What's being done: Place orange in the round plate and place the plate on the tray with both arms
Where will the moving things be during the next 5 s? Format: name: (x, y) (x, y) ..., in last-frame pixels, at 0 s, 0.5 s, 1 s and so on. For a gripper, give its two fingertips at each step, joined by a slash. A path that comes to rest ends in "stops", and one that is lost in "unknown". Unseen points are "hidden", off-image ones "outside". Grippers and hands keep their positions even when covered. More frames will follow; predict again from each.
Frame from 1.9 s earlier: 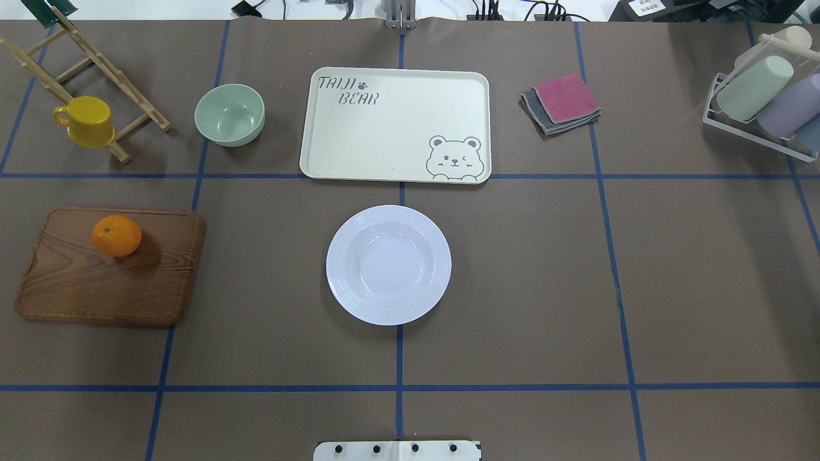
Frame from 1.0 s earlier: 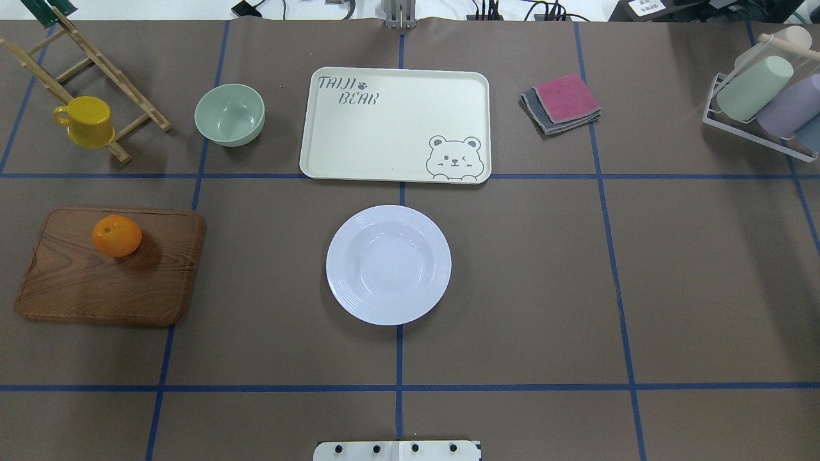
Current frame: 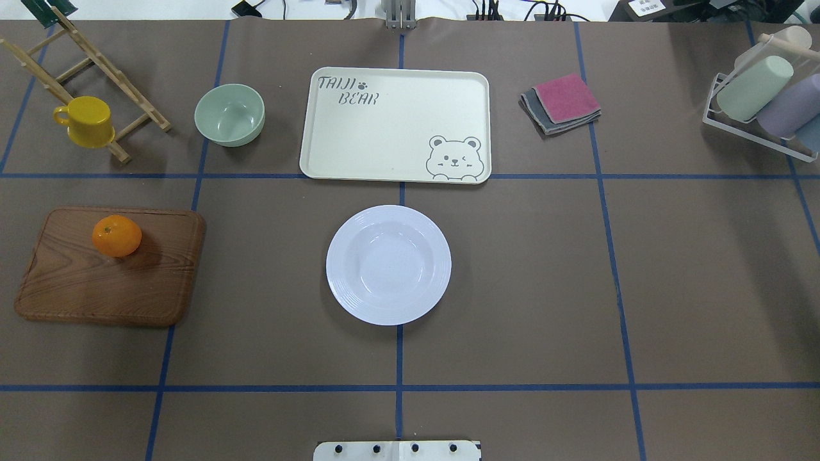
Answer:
orange: (117, 236) (117, 236) (117, 236) (117, 236) (117, 236) (117, 236) (117, 236) (117, 236) (117, 236) (127, 232) (171, 227)
robot's left gripper: outside outside outside outside (62, 191)/(105, 207) (88, 214)/(130, 231) (92, 222)/(133, 239) (96, 226)/(137, 244) (98, 226)/(137, 244) (110, 226)/(142, 240) (185, 222)/(219, 229)
robot's right gripper: outside outside outside outside outside outside outside (819, 221)/outside (815, 223)/outside (814, 221)/outside (808, 223)/outside

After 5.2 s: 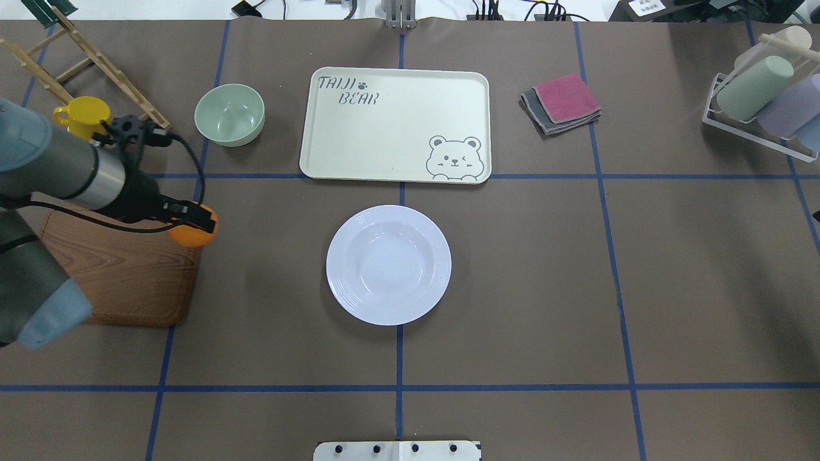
orange: (193, 225) (355, 253) (389, 263) (398, 274) stops
robot's left gripper: (236, 233)/(272, 237) (340, 254)/(380, 259) (374, 260)/(412, 266) (379, 270)/(417, 276) (374, 265)/(420, 273) (368, 250)/(418, 257) (329, 221)/(381, 227) (290, 205)/(340, 214) (254, 194)/(304, 205) (220, 182)/(270, 194) (210, 179)/(260, 191)
robot's right gripper: (803, 222)/outside (793, 224)/outside (792, 225)/(819, 203) (789, 224)/(817, 202) (785, 219)/(812, 197) (742, 211)/(774, 193) (668, 210)/(703, 199) (611, 214)/(647, 214) (553, 232)/(586, 239) (496, 239)/(525, 256) (466, 251)/(493, 273)

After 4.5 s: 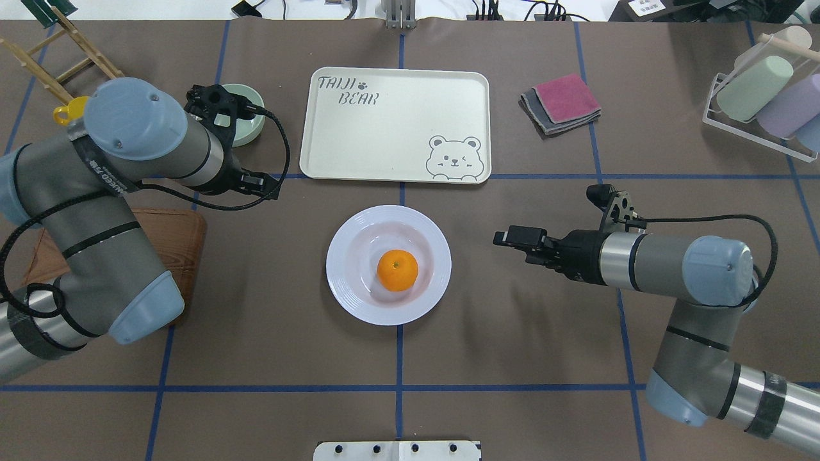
orange: (397, 270) (397, 270) (397, 270) (397, 270) (397, 270) (397, 270) (397, 270) (396, 269) (393, 267) (386, 248) (371, 166)
white round plate: (388, 264) (388, 264) (388, 264) (388, 264) (388, 264) (388, 264) (388, 264) (387, 263) (384, 262) (382, 246) (391, 172)
robot's left gripper: (219, 181)/(269, 194) (210, 179)/(260, 191) (207, 180)/(257, 192) (207, 180)/(257, 192) (207, 180)/(257, 192) (207, 180)/(257, 192) (207, 180)/(257, 192) (206, 181)/(256, 192) (200, 183)/(250, 195) (192, 184)/(243, 196) (189, 179)/(240, 190)
robot's right gripper: (494, 239)/(523, 256) (465, 252)/(491, 274) (436, 269)/(462, 288) (433, 268)/(454, 284) (435, 259)/(452, 276) (440, 257)/(453, 275) (440, 266)/(453, 281) (429, 268)/(442, 282) (428, 272)/(433, 277) (426, 253)/(427, 255) (440, 169)/(441, 171)

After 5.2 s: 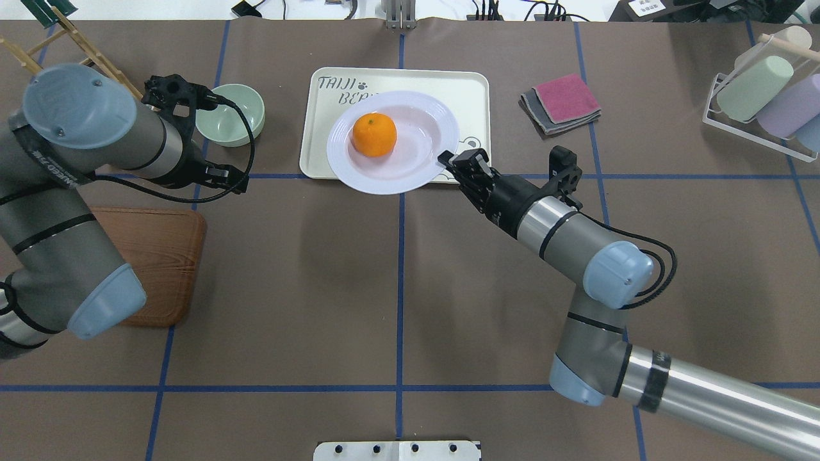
orange: (374, 134) (381, 89) (382, 93) (382, 101) (382, 110) stops
white round plate: (393, 142) (393, 98) (393, 101) (393, 109) (393, 117) stops
robot's left gripper: (186, 175)/(238, 186) (184, 171)/(237, 182) (184, 169)/(236, 180) (164, 149)/(217, 163) (65, 89)/(115, 114) outside/(3, 83) outside outside outside outside outside
robot's right gripper: (437, 141)/(437, 143) (424, 113)/(424, 115) (416, 123)/(417, 126) (428, 124)/(432, 148) (450, 137)/(469, 172) (536, 128)/(569, 142) (653, 125)/(689, 118) (791, 124)/outside outside outside outside

